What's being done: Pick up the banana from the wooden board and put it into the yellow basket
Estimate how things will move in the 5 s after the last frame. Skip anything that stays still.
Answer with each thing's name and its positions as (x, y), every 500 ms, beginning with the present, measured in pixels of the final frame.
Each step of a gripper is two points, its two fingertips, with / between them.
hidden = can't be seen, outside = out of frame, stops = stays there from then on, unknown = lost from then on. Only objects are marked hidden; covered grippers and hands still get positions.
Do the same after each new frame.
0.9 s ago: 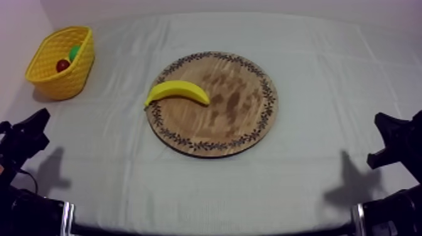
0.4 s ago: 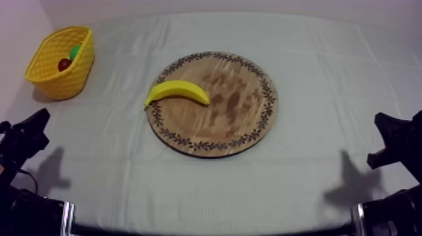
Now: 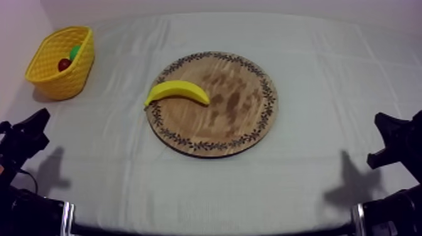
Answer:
robot's left gripper: (46, 113)/(47, 113) (46, 113)/(47, 113) (46, 109)/(46, 109) (29, 66)/(29, 66) (53, 8)/(53, 8) (99, 2)/(99, 2) (139, 29)/(140, 30) (152, 47)/(157, 56) (150, 44)/(167, 75) (159, 59)/(172, 89) (167, 72)/(178, 100)

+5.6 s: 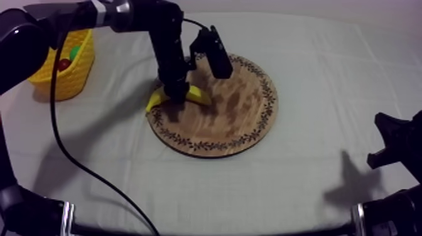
yellow banana: (178, 95) (139, 64) (99, 33) (60, 3) (49, 15) (47, 37) (54, 61) (60, 70) stops
robot's left gripper: (172, 83)/(178, 100) (171, 76)/(176, 85) (132, 26)/(140, 34) outside (34, 11)/(45, 9) (36, 41)/(47, 39) (26, 44)/(50, 39) (12, 32)/(34, 26) (4, 45)/(9, 43) (19, 91)/(20, 91) (41, 121)/(41, 121)

